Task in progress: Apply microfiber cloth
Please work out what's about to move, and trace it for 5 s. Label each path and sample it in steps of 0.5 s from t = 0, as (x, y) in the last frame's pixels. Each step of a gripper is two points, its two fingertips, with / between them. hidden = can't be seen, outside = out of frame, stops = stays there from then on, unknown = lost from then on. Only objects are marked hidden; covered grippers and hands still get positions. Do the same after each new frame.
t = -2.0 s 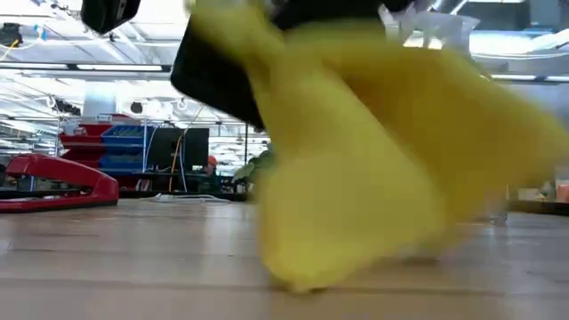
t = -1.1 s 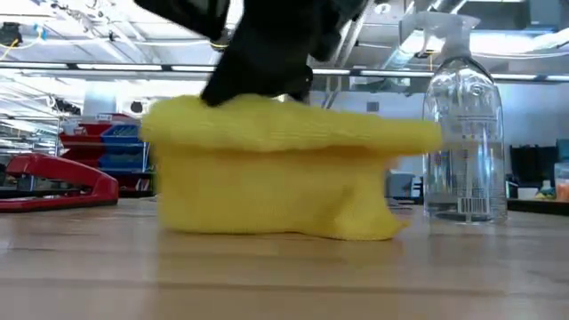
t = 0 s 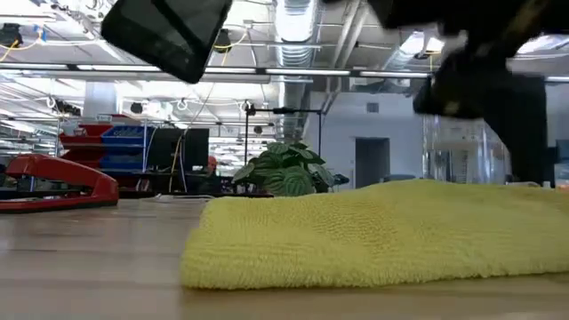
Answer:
black smartphone: (169, 22) hidden hidden hidden hidden hidden (401, 18) (385, 13) (368, 8) (352, 3) hidden
left gripper: (173, 13)/(164, 20) outside outside outside outside outside (401, 10)/(392, 17) (385, 5)/(376, 11) outside outside outside

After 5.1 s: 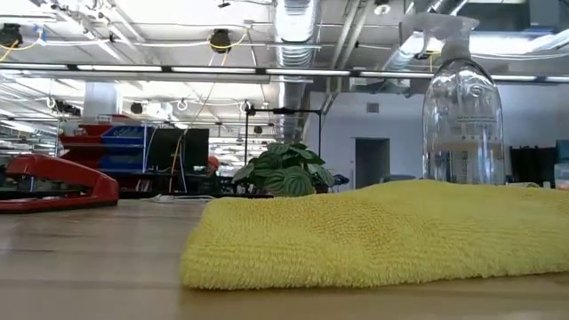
yellow microfiber cloth: (391, 236) (391, 236) (391, 236) (391, 236) (391, 236) (391, 236) (391, 236) (391, 236) (391, 236) (405, 238) (304, 218)
black smartphone: hidden hidden hidden hidden hidden hidden hidden hidden (298, 0) (367, 147) (299, 145)
clear spray bottle: (462, 123) (462, 123) (462, 123) (462, 123) (462, 123) (462, 123) (462, 123) (462, 123) (469, 119) (523, 102) (556, 67)
left gripper: outside outside outside outside outside outside outside outside outside (367, 145)/(357, 145) (296, 155)/(304, 149)
right gripper: outside outside outside outside outside outside outside (440, 16)/(453, 16) (449, 30)/(446, 34) outside outside

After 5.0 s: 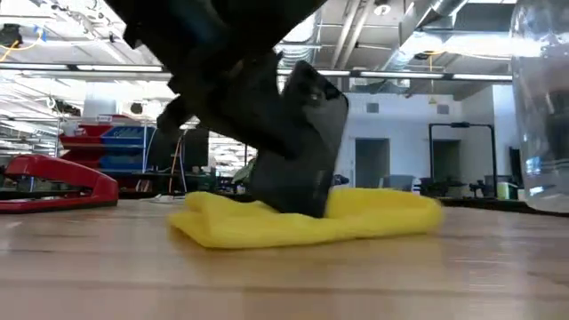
yellow microfiber cloth: (304, 218) (281, 216) (272, 215) stops
black smartphone: (299, 145) (283, 92) (272, 68) (269, 63) (269, 57) (266, 53) (286, 34) (324, 31) (334, 46) (337, 52) (339, 54)
clear spray bottle: (556, 67) (543, 79) (541, 84) (541, 84) (544, 85) (559, 88) (562, 89) (562, 89) (560, 89) (553, 89) (549, 89)
left gripper: (296, 155)/(304, 149) (281, 95)/(287, 97) (272, 66)/(277, 72) (270, 61)/(275, 67) (269, 56)/(273, 62) (264, 56)/(270, 60) (284, 30)/(293, 37) (320, 36)/(333, 38) (329, 51)/(340, 48) (331, 56)/(343, 52) (334, 58)/(345, 53)

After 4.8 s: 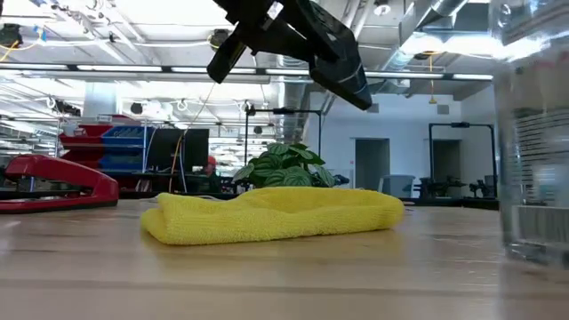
yellow microfiber cloth: (272, 215) (272, 215) (272, 215) (272, 215) (272, 215) (272, 215) (272, 215) (272, 215) (271, 216) (253, 220) (209, 228)
black smartphone: (338, 55) (341, 52) (357, 26) (355, 4) (353, 4) (348, 7) (341, 13) (316, 42) (264, 107) (210, 137) (152, 111)
clear spray bottle: (549, 89) (548, 89) (551, 89) (553, 89) (556, 87) (560, 89) (498, 100) (460, 107) stops
left gripper: (333, 60)/(344, 55) (336, 55)/(348, 51) (351, 21)/(361, 19) (349, 3)/(360, 2) (347, 1)/(358, 0) (341, 0)/(352, 0) (336, 6)/(346, 8) (311, 38)/(320, 39) (257, 110)/(264, 106) (199, 144)/(208, 139) (138, 122)/(150, 120)

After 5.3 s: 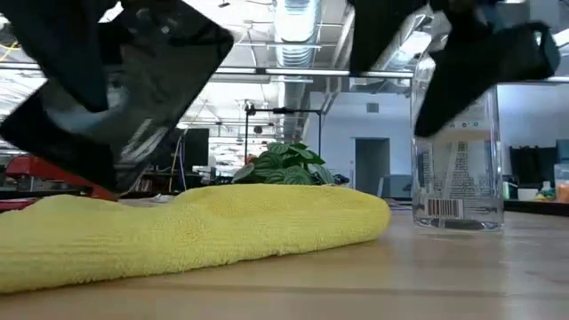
yellow microfiber cloth: (182, 234) (196, 228) (209, 222) (209, 142) (242, 142) (280, 162) (240, 138) (213, 116) (239, 133) (264, 151) (289, 169)
black smartphone: (117, 96) (119, 117) (120, 138) hidden hidden (222, 80) hidden hidden hidden hidden (194, 89)
left gripper: (100, 109)/(116, 108) (108, 126)/(121, 123) (116, 142)/(127, 138) (182, 111)/(191, 107) (196, 98)/(204, 93) (222, 82)/(229, 80) (173, 98)/(182, 93) (147, 76)/(156, 73) (160, 81)/(169, 78) (173, 86)/(182, 82) (187, 91)/(196, 87)
right gripper: (421, 135)/(357, 73) (359, 140)/(332, 103) (298, 144)/(307, 133) (244, 22)/(256, 25) (233, 37)/(244, 43) (242, 59)/(252, 60) (216, 28)/(228, 34) (187, 4)/(199, 9) (210, 12)/(223, 17) (234, 20)/(246, 25) (258, 28)/(269, 34)

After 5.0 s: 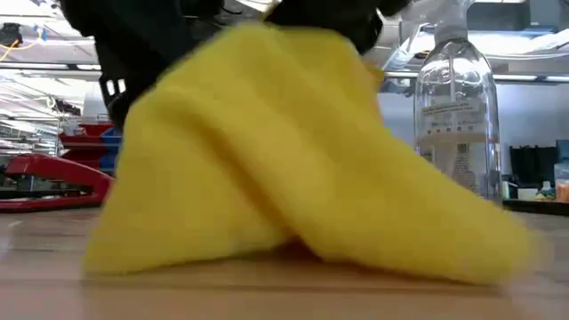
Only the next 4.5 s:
yellow microfiber cloth: (289, 169) (307, 116) (293, 160) (293, 67) (289, 91) (340, 117) (327, 127) (314, 136) (309, 132) (307, 124)
black smartphone: (194, 89) (212, 76) (212, 80) (188, 85) (151, 103) (160, 116) hidden hidden hidden hidden
left gripper: (187, 91)/(196, 87) (209, 76)/(217, 73) (209, 80)/(217, 77) (183, 83)/(192, 81) (152, 98)/(161, 96) (171, 103)/(178, 101) (204, 82)/(212, 80) (238, 62)/(247, 59) (241, 60)/(249, 57) (236, 62)/(244, 60)
right gripper: (258, 28)/(269, 34) (249, 0)/(260, 4) (265, 16)/(276, 21) (257, 0)/(268, 2) (253, 0)/(265, 4) outside outside outside outside outside

